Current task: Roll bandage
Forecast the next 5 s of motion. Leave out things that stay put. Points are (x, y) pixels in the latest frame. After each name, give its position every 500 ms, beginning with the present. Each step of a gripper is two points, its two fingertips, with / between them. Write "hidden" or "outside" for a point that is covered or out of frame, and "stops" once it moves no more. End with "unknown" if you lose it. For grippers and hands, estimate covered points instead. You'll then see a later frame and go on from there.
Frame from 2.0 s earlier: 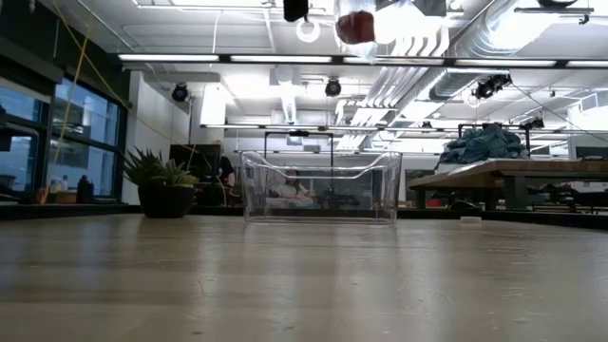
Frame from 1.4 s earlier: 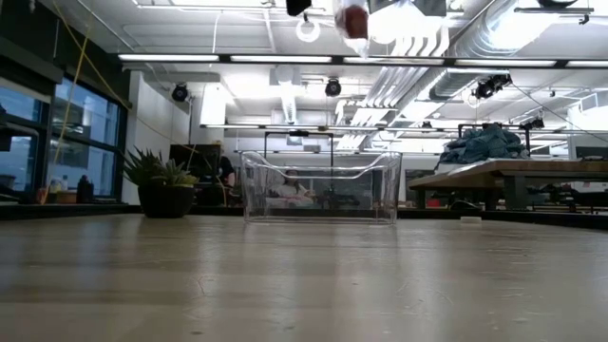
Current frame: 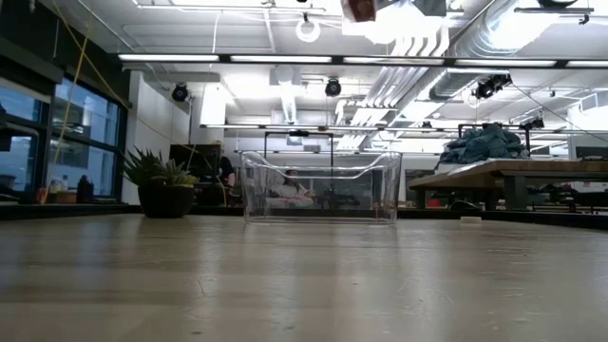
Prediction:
red bandage roll: (361, 6) (349, 8) (356, 10) (367, 12) (369, 20) (360, 95) (341, 140) (337, 138) (332, 153) (316, 190) (321, 192)
clear zip bag: (359, 3) (352, 4) (357, 6) (366, 9) (367, 11) (353, 79) (333, 117) (327, 114) (320, 133) (303, 175) (311, 175)
robot's left gripper: outside outside outside outside outside (339, 16)/(339, 16) (318, 83)/(318, 83) (327, 52)/(327, 52) (311, 98)/(311, 98) (289, 131)/(289, 131) (286, 104)/(290, 100)

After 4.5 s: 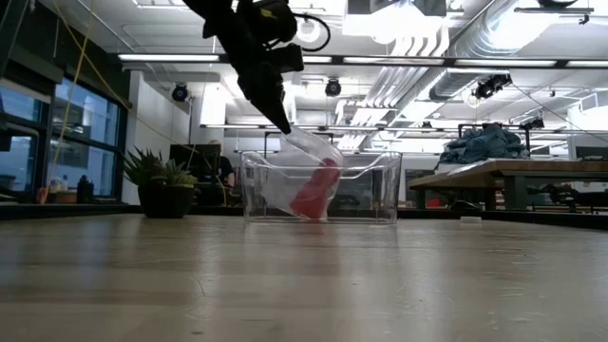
red bandage roll: (316, 190) (321, 192) (327, 193) (331, 195) (334, 194) (336, 194) (361, 191) stops
clear zip bag: (303, 175) (311, 175) (319, 175) (326, 175) (326, 174) (326, 173) (349, 163) (354, 159) (355, 155) stops
clear plastic bin: (320, 188) (320, 188) (320, 188) (321, 188) (323, 188) (325, 187) (347, 184) stops
robot's left gripper: (289, 131)/(289, 131) (286, 104)/(290, 100) (264, 126)/(272, 121) (268, 139)/(268, 139) (279, 166)/(279, 166) (274, 187)/(274, 187) (273, 177)/(273, 177) (246, 124)/(246, 124) (234, 30)/(234, 30) (232, 25)/(232, 25) (200, 128)/(200, 128)
robot's right gripper: outside outside outside (367, 106)/(367, 106) (356, 186)/(356, 186) (354, 207)/(354, 207) (338, 208)/(338, 208) (307, 185)/(307, 185) (283, 161)/(283, 161) (327, 52)/(327, 52) (374, 20)/(374, 20)

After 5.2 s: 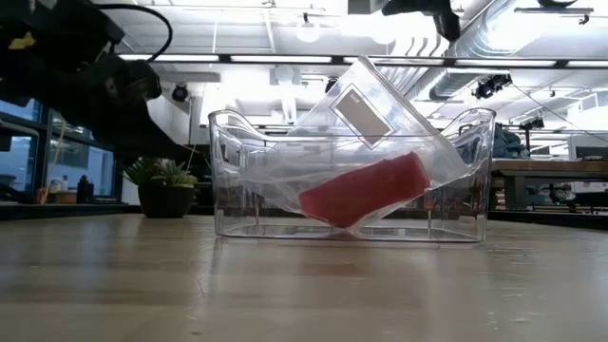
robot's left gripper: (184, 157)/(184, 157) (165, 168)/(165, 168) (142, 194)/(142, 194) (150, 80)/(149, 79) (151, 69)/(151, 69) (151, 73)/(151, 73) stops
robot's right gripper: (383, 28)/(383, 28) (385, 29)/(385, 29) (393, 33)/(393, 33) (391, 31)/(391, 31) (401, 26)/(401, 26) (441, 37)/(441, 37) (474, 66)/(474, 66) (491, 135)/(491, 135) (488, 138)/(488, 138) (490, 105)/(490, 106) (490, 105)/(490, 105)

